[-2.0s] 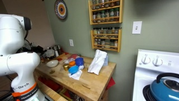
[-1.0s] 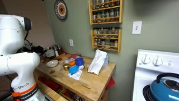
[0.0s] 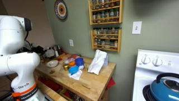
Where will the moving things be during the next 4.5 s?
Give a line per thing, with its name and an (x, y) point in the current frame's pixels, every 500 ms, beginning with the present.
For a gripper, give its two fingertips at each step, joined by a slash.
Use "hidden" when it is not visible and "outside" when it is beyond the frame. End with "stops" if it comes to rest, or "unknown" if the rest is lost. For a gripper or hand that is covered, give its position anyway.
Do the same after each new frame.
clear plastic cup: (50, 53) (50, 54) (53, 55) (56, 57) (58, 57) (60, 59) (62, 62) (61, 64) stops
gripper: (47, 50)/(47, 51) (48, 52)/(48, 53) (51, 52)/(51, 53) (55, 54)/(55, 54) (58, 54)/(58, 54) (62, 56)/(62, 56) (64, 60)/(64, 60) (63, 62)/(63, 62) (62, 63)/(61, 64) (63, 61)/(60, 61)

